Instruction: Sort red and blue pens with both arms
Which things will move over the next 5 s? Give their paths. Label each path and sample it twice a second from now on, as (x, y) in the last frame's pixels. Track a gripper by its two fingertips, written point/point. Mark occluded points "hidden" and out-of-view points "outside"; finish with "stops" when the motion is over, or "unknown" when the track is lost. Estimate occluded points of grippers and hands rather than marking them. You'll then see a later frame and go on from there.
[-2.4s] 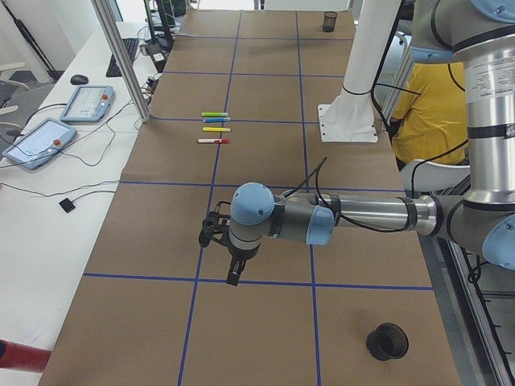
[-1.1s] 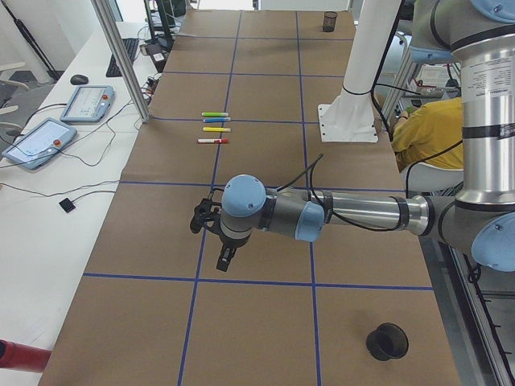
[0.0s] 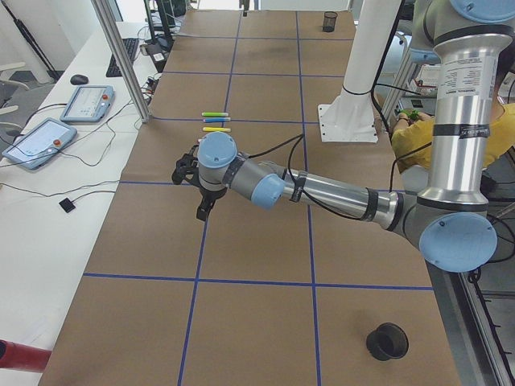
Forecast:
right gripper: (201, 220)/(204, 211) (203, 188)/(205, 180) (215, 156)/(217, 150) (218, 149)/(219, 143) (220, 141)/(220, 136) (222, 139)/(222, 134) (223, 141)/(223, 136) (224, 142)/(225, 138) stops
left gripper: (245, 16)/(245, 14) (239, 26)/(239, 24) (237, 35)/(237, 32) (237, 37)/(237, 33) stops

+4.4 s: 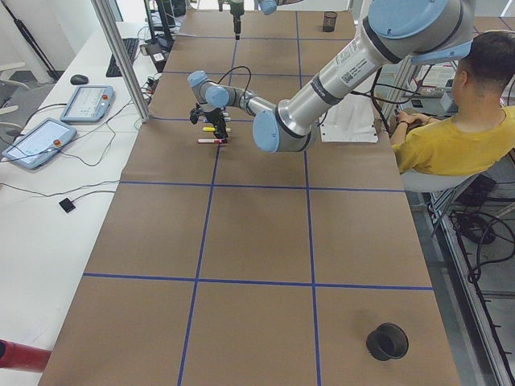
red and white marker pen: (213, 141) (213, 141) (213, 141) (213, 140) (213, 136) (224, 134) (235, 131) (254, 165) (281, 204) (330, 249) (359, 287)
right gripper: (224, 143)/(225, 139) (225, 143)/(225, 140) (225, 143)/(225, 140) (225, 142)/(225, 140) (225, 138)/(225, 136) (238, 137)/(238, 134) (250, 135)/(252, 133) (269, 171)/(272, 169) (297, 212)/(301, 209) (349, 256)/(352, 251) (381, 294)/(384, 288)

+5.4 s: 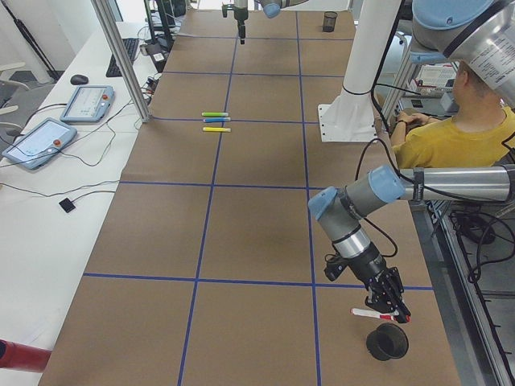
red and white marker pen: (380, 315) (399, 336) (404, 341) (409, 345) (411, 347) (412, 346) (412, 345) (411, 346) (410, 347) (394, 344) (394, 343)
right gripper: (403, 322)/(406, 316) (424, 344)/(427, 337) (430, 351)/(433, 344) (435, 356)/(437, 349) (438, 358)/(440, 351) (438, 356)/(441, 349) (440, 356)/(442, 348) (443, 358)/(445, 347) (446, 360)/(448, 347) (437, 366)/(444, 333) (424, 361)/(434, 325)

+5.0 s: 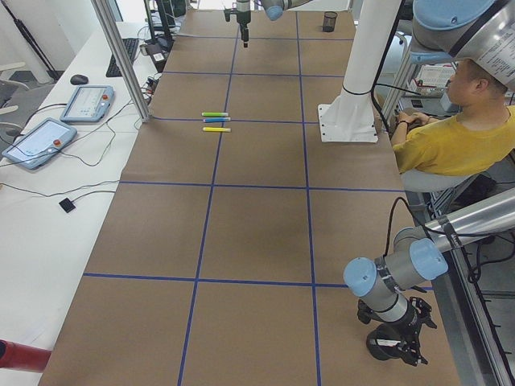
right gripper: (426, 363)/(435, 326) (382, 331)/(402, 299) (349, 312)/(364, 287) (317, 294)/(326, 276) (288, 279)/(292, 267) (285, 281)/(288, 269) (282, 282)/(284, 270) stops
left gripper: (245, 47)/(245, 44) (245, 47)/(245, 44) (243, 52)/(243, 49) (239, 57)/(239, 54) (236, 64)/(236, 61) (232, 80)/(232, 76) (227, 96)/(227, 92) (223, 111)/(223, 107) (225, 115)/(225, 111) (227, 120)/(227, 116) (228, 122)/(228, 118)

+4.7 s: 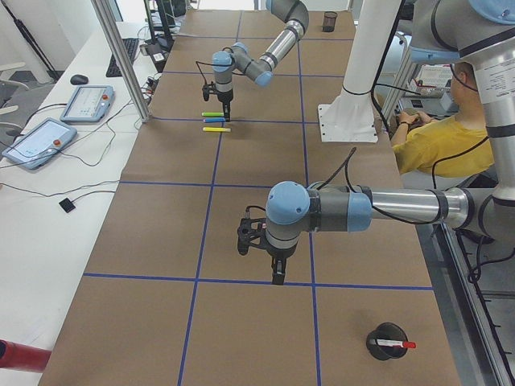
blue marker pen: (216, 120) (216, 120) (216, 120) (216, 119) (217, 116) (222, 96) (226, 76) (237, 56) (258, 37) (279, 17) (302, 5)
right gripper: (278, 284)/(280, 272) (278, 284)/(280, 272) (278, 285)/(280, 273) (278, 285)/(280, 273) (277, 285)/(280, 273) (268, 286)/(270, 274) (259, 287)/(260, 275) (252, 288)/(254, 276) stops
left gripper: (228, 121)/(228, 117) (229, 122)/(229, 118) (230, 123)/(230, 119) (230, 122)/(230, 119) (230, 118)/(230, 116) (235, 97)/(235, 95) (240, 76)/(240, 74) (250, 55)/(250, 52) (268, 33)/(268, 31) (287, 11)/(286, 9) outside

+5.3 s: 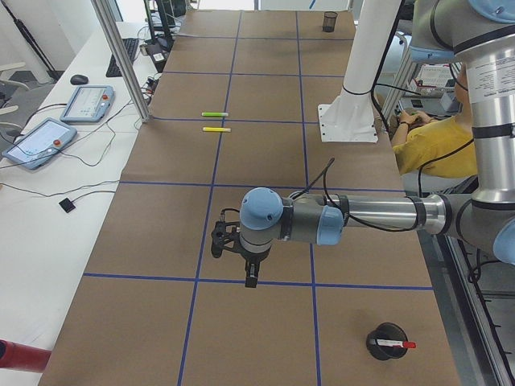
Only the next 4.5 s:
blue marker pen: (314, 2) (324, 1) (331, 1) (332, 5) (331, 12) (330, 20) stops

